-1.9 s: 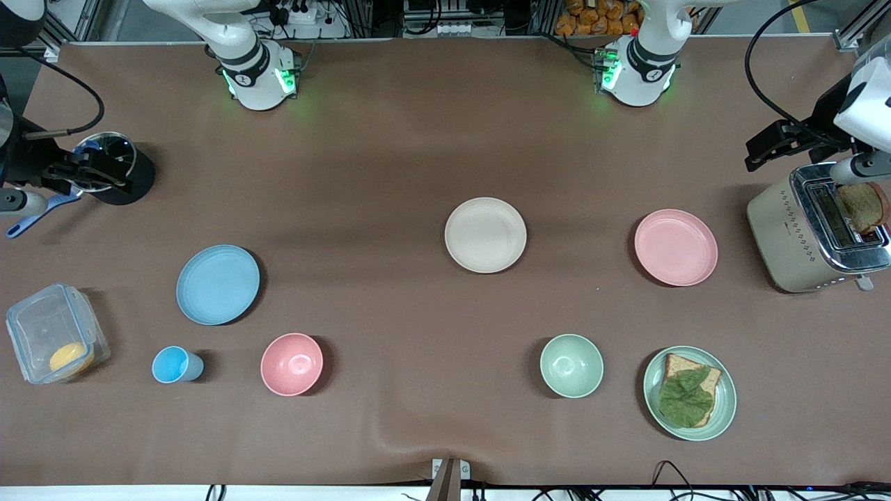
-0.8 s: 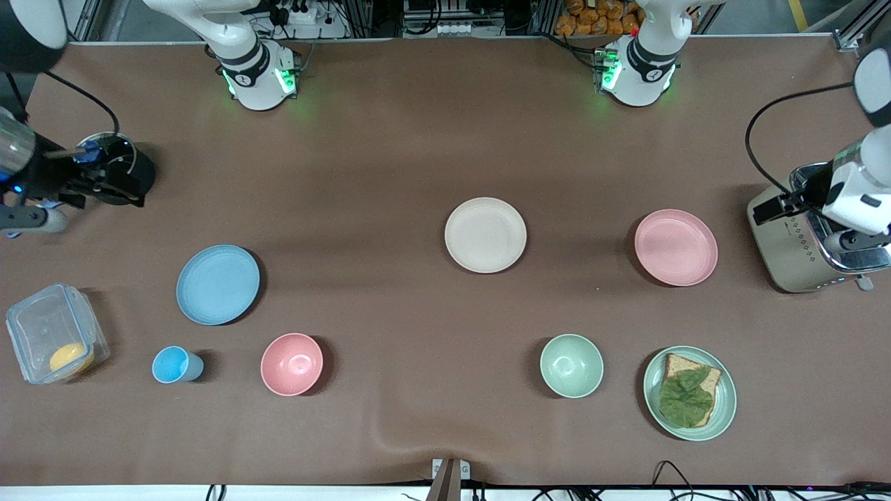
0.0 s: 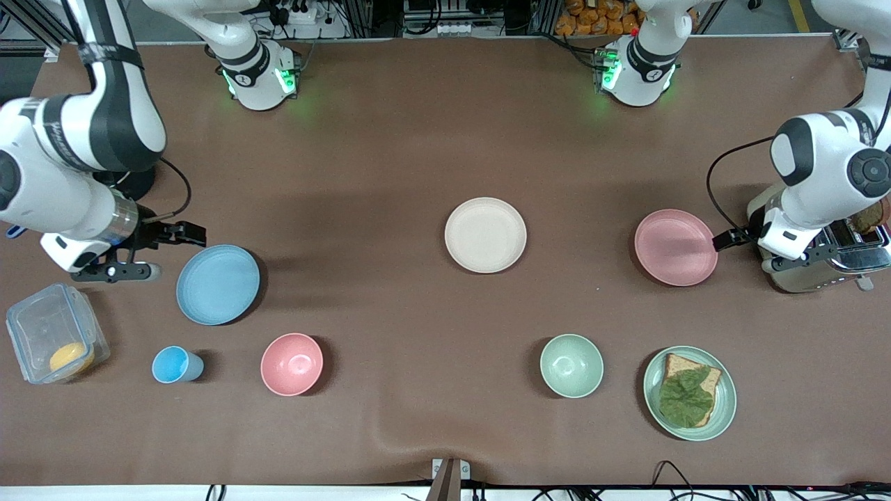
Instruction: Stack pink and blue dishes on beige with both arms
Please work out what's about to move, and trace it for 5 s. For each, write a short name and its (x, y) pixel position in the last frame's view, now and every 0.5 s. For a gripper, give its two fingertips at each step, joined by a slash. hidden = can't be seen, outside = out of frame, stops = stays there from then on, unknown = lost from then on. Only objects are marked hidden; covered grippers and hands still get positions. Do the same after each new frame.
pink plate: (675, 248) (675, 248) (675, 248) (675, 248) (678, 270) (676, 263) (614, 246) (551, 230) (515, 223) (494, 219) (485, 218)
blue plate: (219, 284) (219, 284) (219, 284) (219, 284) (219, 284) (223, 284) (226, 277) (229, 271) (252, 261) (280, 252) (296, 249)
robot's left gripper: (718, 248)/(754, 238) (716, 255)/(750, 247) (702, 259)/(734, 253) (700, 260)/(722, 255) (714, 264)/(717, 264) (721, 254)/(723, 254) (634, 236)/(636, 236) (580, 221)/(582, 221) (554, 216)/(555, 216) (532, 215)/(533, 215) (522, 215)/(524, 215)
robot's right gripper: (158, 245)/(202, 243) (185, 254)/(224, 253) (159, 277)/(196, 274) (165, 289)/(200, 286) (173, 289)/(198, 286) (186, 288)/(190, 287) (183, 286)/(186, 286) (178, 278)/(180, 278) (211, 260)/(212, 260) (241, 250)/(243, 250) (253, 247)/(255, 247)

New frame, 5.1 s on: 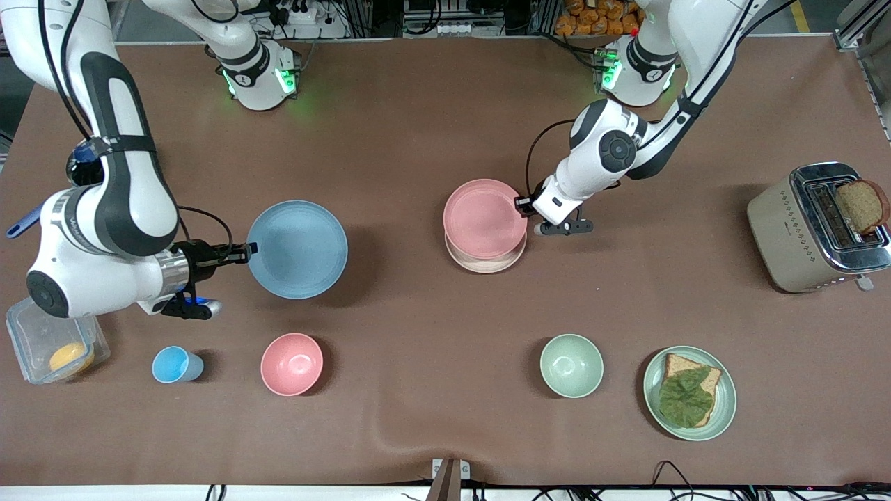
blue plate: (297, 249) (340, 241) (369, 229) (380, 237) (384, 247) (421, 234) (479, 210) (489, 213) (491, 209) (490, 214) (491, 217)
robot's left gripper: (522, 215)/(524, 215) (530, 220)/(531, 220) (528, 222)/(529, 222) (524, 224)/(526, 224) (519, 231)/(542, 230) (627, 227)/(677, 218) (711, 210)/(769, 194) (780, 202)/(841, 187) (770, 194)/(831, 180) (775, 193)/(835, 178) (781, 186)/(841, 171)
robot's right gripper: (254, 246)/(256, 246) (297, 244)/(299, 243) (326, 230)/(328, 230) (331, 239)/(334, 238) (333, 253)/(335, 253) (364, 242)/(366, 242) (447, 203)/(449, 202) (447, 214)/(449, 214) (451, 208)/(453, 208) (454, 215)/(456, 214) (454, 216)/(457, 216)

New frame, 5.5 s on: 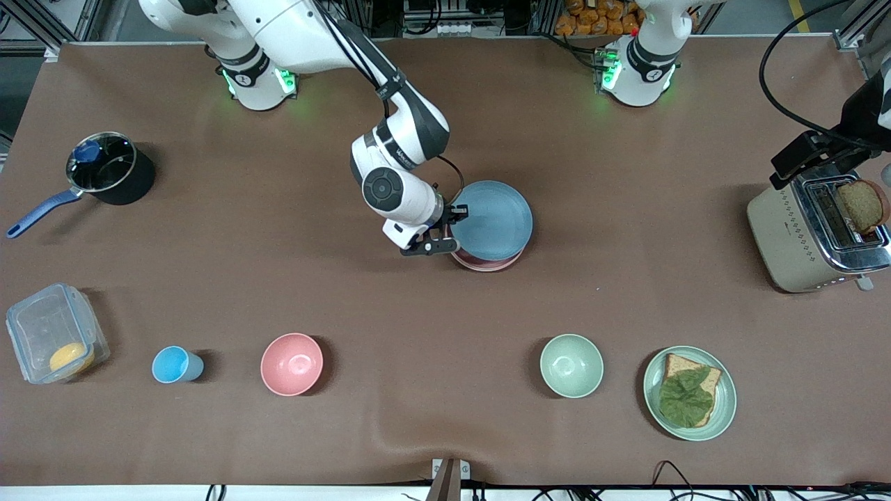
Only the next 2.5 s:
robot's right gripper: (452, 220)/(454, 220) (454, 225)/(456, 225) (443, 231)/(462, 228) (392, 242)/(430, 237) (288, 266)/(329, 255) (226, 276)/(269, 267)

